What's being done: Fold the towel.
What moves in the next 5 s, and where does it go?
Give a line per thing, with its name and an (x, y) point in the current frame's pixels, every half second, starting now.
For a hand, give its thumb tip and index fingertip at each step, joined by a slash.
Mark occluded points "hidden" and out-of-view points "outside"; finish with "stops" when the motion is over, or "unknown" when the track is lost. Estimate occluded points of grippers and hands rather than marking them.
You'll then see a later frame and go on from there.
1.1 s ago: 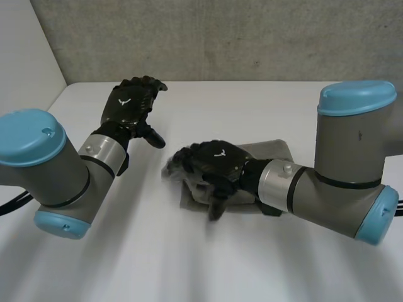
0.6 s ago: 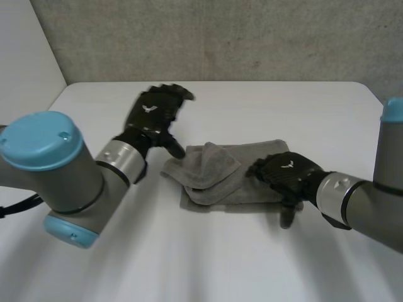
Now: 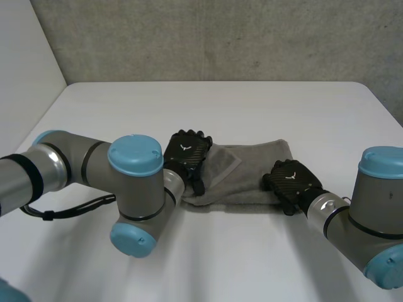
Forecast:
gray towel: (232, 176) (234, 178) (234, 178) (235, 178) (236, 178) (242, 180) (250, 182) (259, 185) (261, 186) (261, 185) (253, 185)
left hand: (200, 193)/(210, 140) (169, 175)/(170, 125) (168, 184)/(177, 136) (181, 200)/(199, 156) (177, 203)/(191, 164) (180, 205)/(194, 165) (184, 206)/(200, 164) (204, 219)/(227, 175) (199, 229)/(222, 186) (187, 239)/(211, 192) (169, 235)/(192, 183)
right hand: (289, 213)/(265, 184) (293, 210)/(268, 183) (297, 214)/(275, 182) (296, 221)/(276, 186) (276, 212)/(259, 186) (291, 214)/(274, 188) (314, 218)/(298, 191) (323, 229)/(304, 193) (330, 226)/(314, 192) (339, 207)/(323, 180) (325, 185)/(306, 161)

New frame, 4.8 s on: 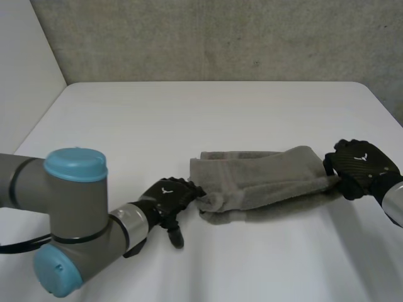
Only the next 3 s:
gray towel: (261, 184) (241, 187) (228, 184) (225, 185) (228, 188) (222, 192) (221, 195)
left hand: (179, 245)/(204, 194) (154, 220)/(174, 167) (141, 187)/(152, 132) (168, 166)/(176, 112) (212, 190)/(225, 138) (193, 214)/(200, 167) (179, 212)/(188, 164)
right hand: (345, 194)/(329, 172) (294, 173)/(271, 146) (223, 210)/(196, 185) (234, 221)/(209, 173) (266, 203)/(251, 148) (243, 207)/(228, 157) (242, 202)/(226, 149)

